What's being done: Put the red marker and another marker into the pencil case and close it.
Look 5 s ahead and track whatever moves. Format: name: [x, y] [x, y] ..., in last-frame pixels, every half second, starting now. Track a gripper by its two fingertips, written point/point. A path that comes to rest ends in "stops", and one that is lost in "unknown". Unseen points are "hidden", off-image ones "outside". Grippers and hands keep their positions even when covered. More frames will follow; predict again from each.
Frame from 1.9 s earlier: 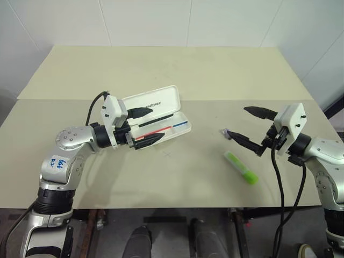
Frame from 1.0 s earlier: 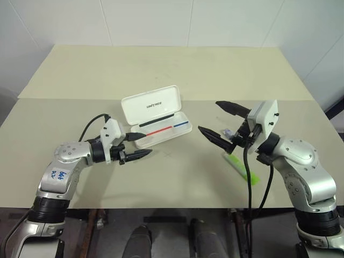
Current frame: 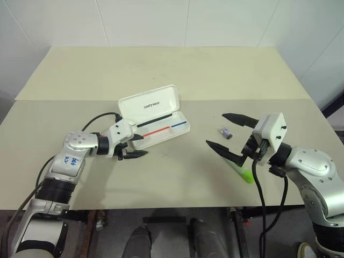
white pencil case: [155, 117] [152, 111] [171, 135] [169, 137] [167, 139] [166, 139] [165, 140] stops
black marker with red cap: hidden hidden hidden hidden [87, 148] [85, 149] [84, 150] [82, 150] [82, 150] [84, 154] [95, 159]
left gripper: [144, 138]/[148, 152] [141, 145]/[143, 148] [147, 161]/[147, 164] [149, 162]/[149, 167] [151, 163]/[151, 169] [132, 158]/[135, 170] [99, 149]/[109, 163] [66, 139]/[84, 156] [77, 142]/[92, 158] [87, 149]/[92, 155] [99, 154]/[102, 159]
right gripper: [221, 115]/[206, 141] [221, 115]/[206, 142] [221, 117]/[206, 143] [221, 117]/[207, 143] [221, 118]/[207, 143] [215, 120]/[203, 147] [205, 123]/[196, 153] [196, 126]/[190, 159] [200, 124]/[192, 154] [205, 120]/[194, 150] [207, 118]/[196, 148]

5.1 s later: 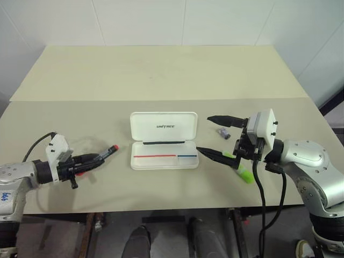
black marker with red cap: [97, 161] [137, 155] [163, 145] [161, 148] [162, 148] [162, 145] [162, 145] [161, 145] stops
green highlighter: [236, 166] [236, 166] [236, 166] [239, 167] [239, 167] [239, 167] [239, 167] [238, 164] [222, 151] [173, 149] [159, 158]
left gripper: [101, 155]/[105, 161] [139, 150]/[142, 158] [166, 141]/[168, 148] [164, 145]/[166, 152] [168, 143]/[169, 154] [161, 140]/[162, 168] [155, 137]/[156, 167] [151, 134]/[152, 165] [141, 132]/[142, 162] [129, 135]/[131, 164] [128, 137]/[130, 166]
right gripper: [207, 118]/[196, 148] [208, 121]/[196, 148] [216, 120]/[199, 147] [219, 118]/[202, 145] [219, 117]/[202, 144] [248, 127]/[227, 145] [253, 166]/[237, 179] [251, 163]/[241, 172] [234, 155]/[228, 162] [187, 147]/[185, 158] [172, 153]/[170, 164]

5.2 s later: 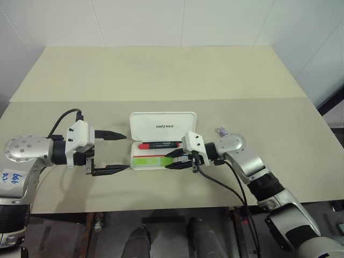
small purple eraser: [223, 132] [223, 132] hidden hidden [223, 132] [224, 133] [221, 131] [201, 142] [187, 158] stops
left gripper: [127, 138]/[130, 166] [129, 137]/[132, 165] [130, 137]/[134, 166] [137, 136]/[140, 165] [143, 135]/[147, 163] [145, 133]/[148, 162] [145, 132]/[149, 161] [145, 132]/[149, 161] [146, 132]/[149, 161] [146, 132]/[149, 161] [138, 126]/[142, 150]
right gripper: [166, 155]/[164, 167] [165, 155]/[164, 166] [162, 144]/[161, 160] [198, 132]/[191, 149] [233, 122]/[220, 139] [228, 125]/[215, 137] [223, 129]/[219, 133] [203, 140]/[200, 145] [187, 154]/[186, 162] [186, 144]/[185, 161] [191, 126]/[188, 153]

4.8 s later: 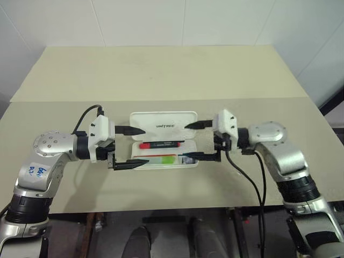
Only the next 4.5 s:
white pencil case: [163, 140] [163, 140] [163, 140] [165, 140] [168, 141] [169, 149] [169, 152] stops
left gripper: [146, 132]/[149, 161] [128, 117]/[130, 134] [109, 101]/[111, 108] [108, 99]/[110, 102] [129, 113]/[132, 117] [138, 124]/[140, 126] [149, 146]/[150, 148] [156, 159]/[157, 161] [152, 145]/[153, 150] [139, 131]/[142, 150]
right gripper: [184, 127]/[182, 154] [201, 125]/[195, 151] [218, 122]/[209, 147] [224, 120]/[212, 144] [223, 118]/[210, 142] [220, 118]/[207, 142] [221, 117]/[207, 141] [220, 116]/[206, 139] [216, 120]/[203, 143] [220, 123]/[207, 147]

